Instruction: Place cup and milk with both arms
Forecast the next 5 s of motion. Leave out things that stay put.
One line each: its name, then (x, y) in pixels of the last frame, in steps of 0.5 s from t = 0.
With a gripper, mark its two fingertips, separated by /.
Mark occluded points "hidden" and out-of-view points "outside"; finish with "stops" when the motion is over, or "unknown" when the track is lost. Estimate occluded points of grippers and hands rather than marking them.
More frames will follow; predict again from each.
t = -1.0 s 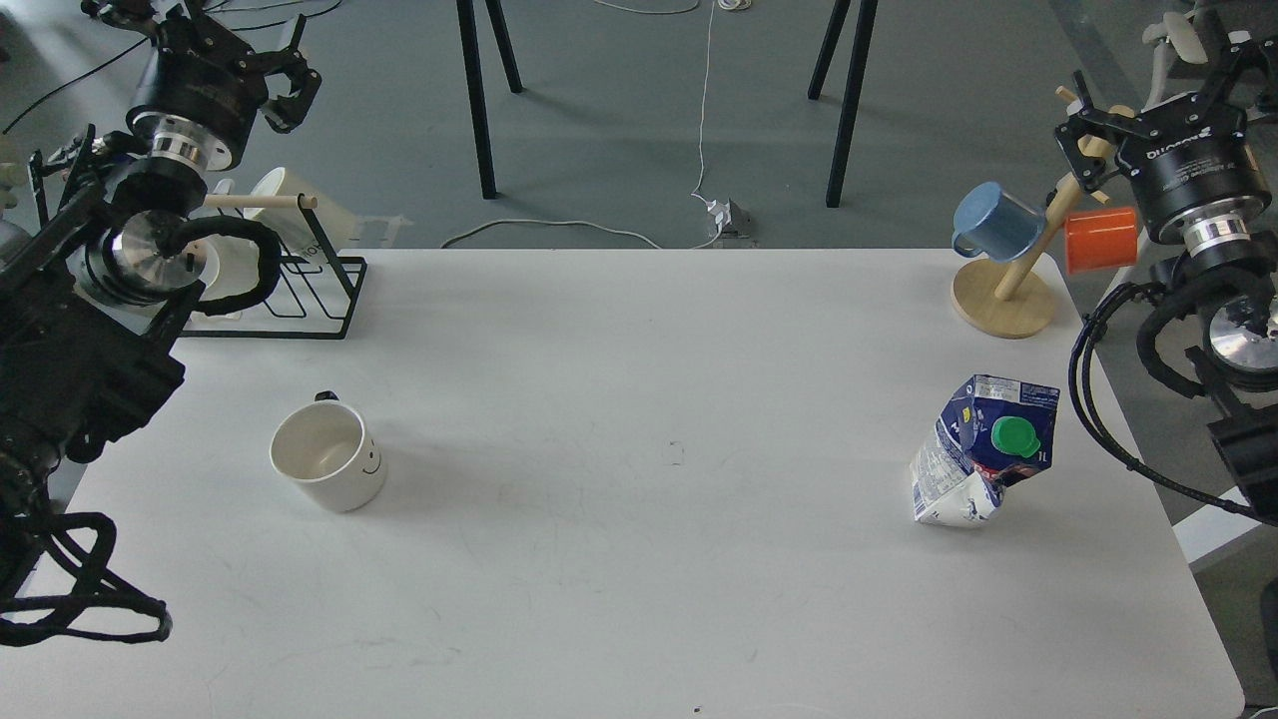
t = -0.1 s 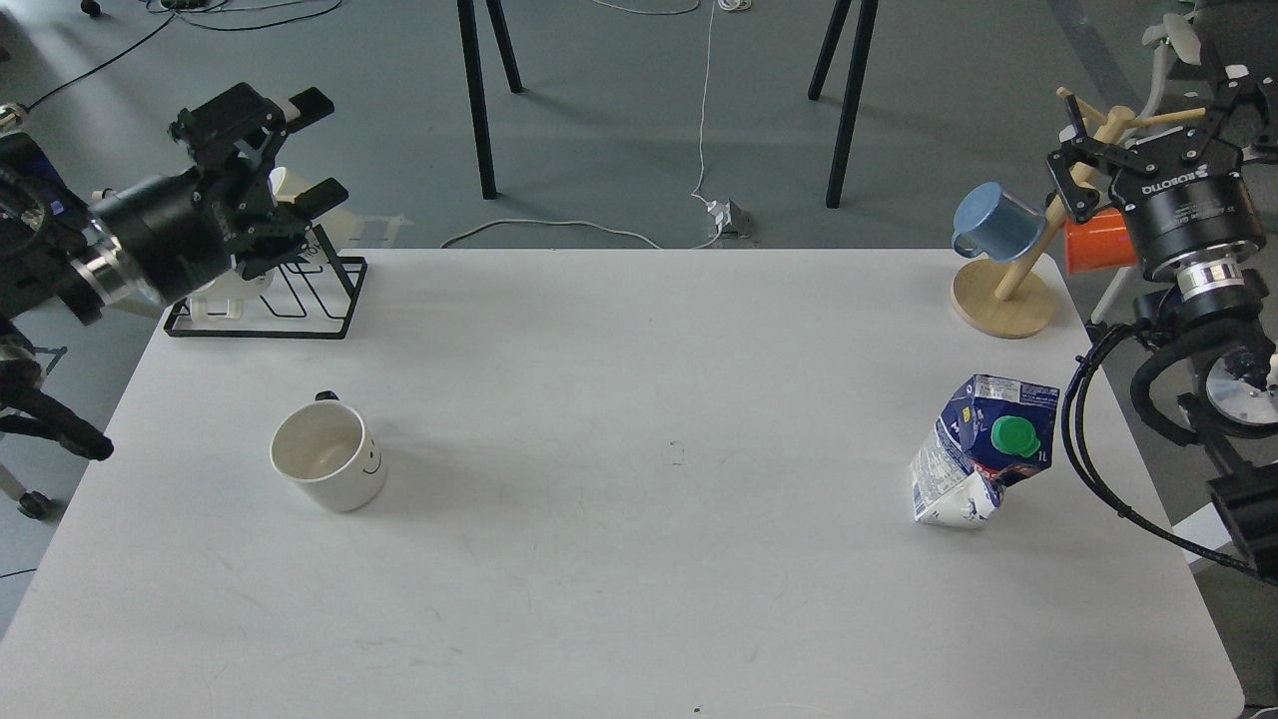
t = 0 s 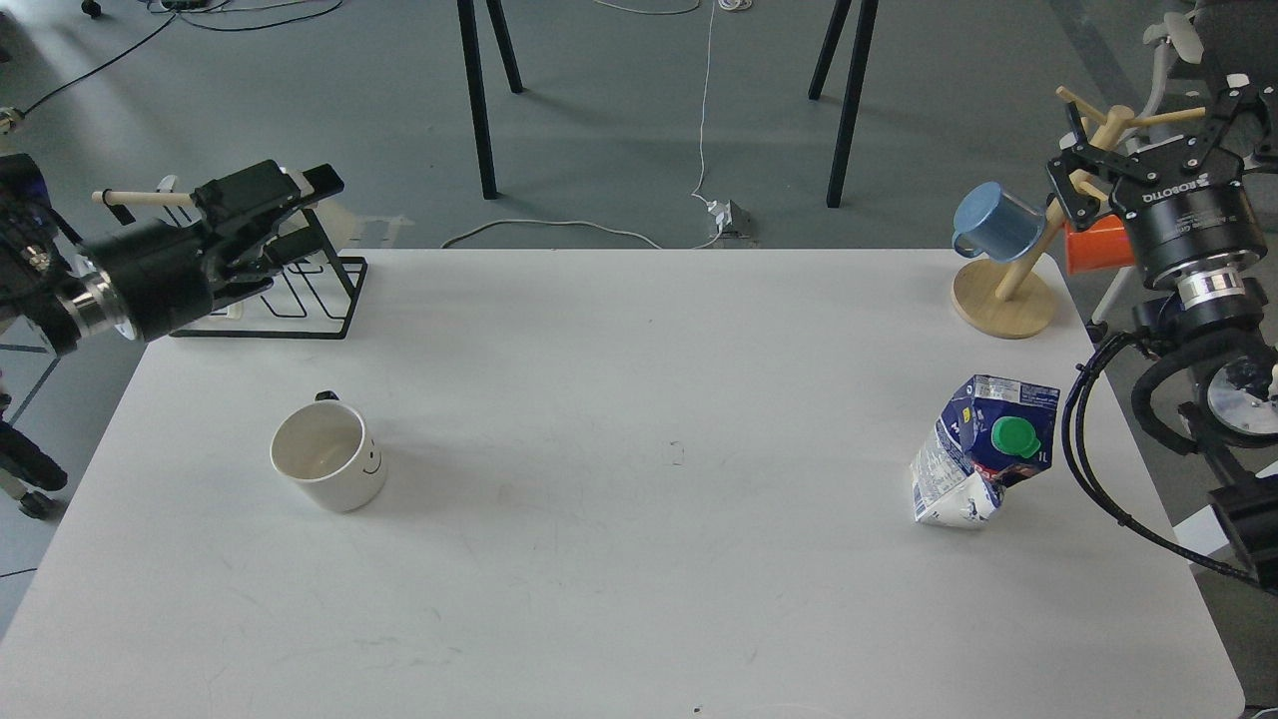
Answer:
white mug with smiley face: (329, 453) (329, 453) (329, 453) (341, 441) (359, 419) (497, 386) (633, 425) (637, 453) stops
robot's left gripper: (330, 196)/(313, 252) (305, 385)/(247, 365) (284, 443)/(240, 424) (296, 429)/(295, 428) (313, 393)/(310, 392) (428, 359)/(426, 357) (622, 389)/(618, 386) (608, 415)/(596, 405) (647, 305)/(591, 305) outside/(452, 88) (270, 76)/(361, 135)
robot's right gripper: (1189, 67)/(1066, 111) (1254, 67)/(1121, 108) (1262, 86)/(1130, 125) (1267, 98)/(1136, 135) outside/(1171, 167) outside/(1182, 171) outside/(1181, 150) outside/(1175, 145) outside/(1189, 187) outside/(1194, 388) (1115, 519)/(1019, 537)

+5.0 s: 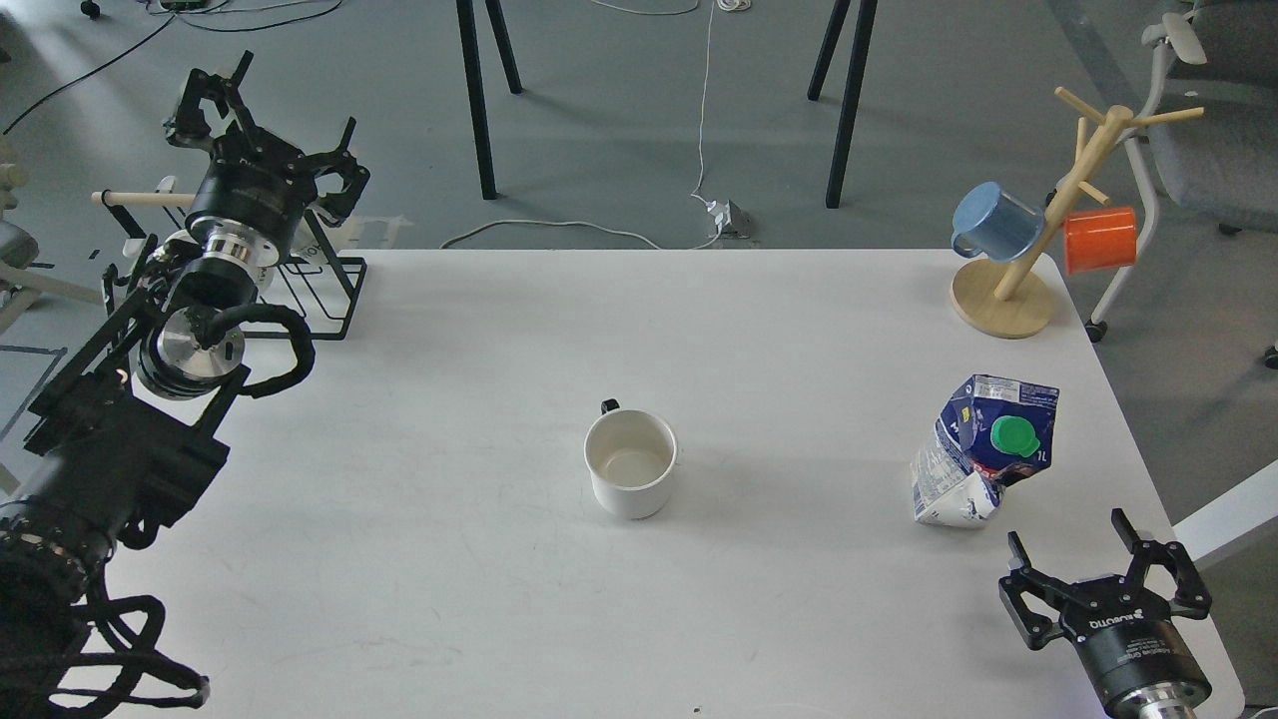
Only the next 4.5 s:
blue milk carton with green cap: (983, 451) (983, 451) (977, 451) (899, 446) (798, 447) (745, 437) (756, 429) (761, 435) stops
robot's left gripper: (270, 76)/(361, 135) (253, 87)/(344, 146) (239, 80)/(331, 140) (243, 75)/(335, 135) (245, 59)/(337, 121) stops
robot's right gripper: (1115, 519)/(1019, 537) (1034, 478)/(946, 496) (984, 463)/(953, 469) (911, 459)/(909, 460) (751, 447)/(746, 448) (753, 444)/(730, 454) (781, 444)/(727, 467) (797, 455)/(716, 487) (897, 515)/(812, 550) (1239, 237)/(1112, 280)

